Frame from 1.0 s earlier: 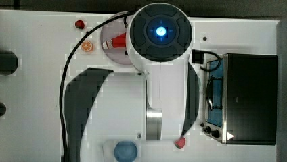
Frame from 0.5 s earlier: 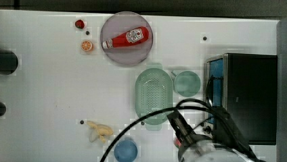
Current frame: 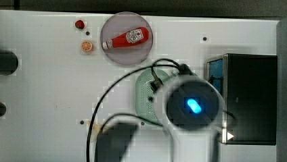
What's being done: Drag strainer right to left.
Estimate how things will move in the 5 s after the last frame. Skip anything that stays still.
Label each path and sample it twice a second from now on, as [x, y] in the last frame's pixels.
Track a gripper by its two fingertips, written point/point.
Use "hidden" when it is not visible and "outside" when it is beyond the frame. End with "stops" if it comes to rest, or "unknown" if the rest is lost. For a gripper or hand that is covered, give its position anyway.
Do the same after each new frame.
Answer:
green oval strainer: [154, 96] [154, 96] [154, 96] [153, 96] [145, 97] [132, 95] [117, 95] [101, 95] [86, 95] [74, 93] [63, 93]
gripper: [172, 117]/[157, 92] [148, 117]/[141, 97] [148, 104]/[145, 84] [144, 111]/[143, 93] [134, 109]/[133, 91] [120, 109]/[120, 92] [106, 113]/[105, 95] [91, 109]/[91, 91] [73, 106]/[74, 88] [61, 104]/[62, 86] [47, 104]/[47, 86]

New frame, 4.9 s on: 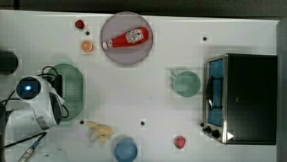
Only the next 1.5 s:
green oval strainer: [65, 92] [55, 95] hidden [51, 96]
gripper: [50, 104]/[50, 85] [46, 112]/[45, 94] [55, 103]/[49, 83] [130, 75]/[110, 49]

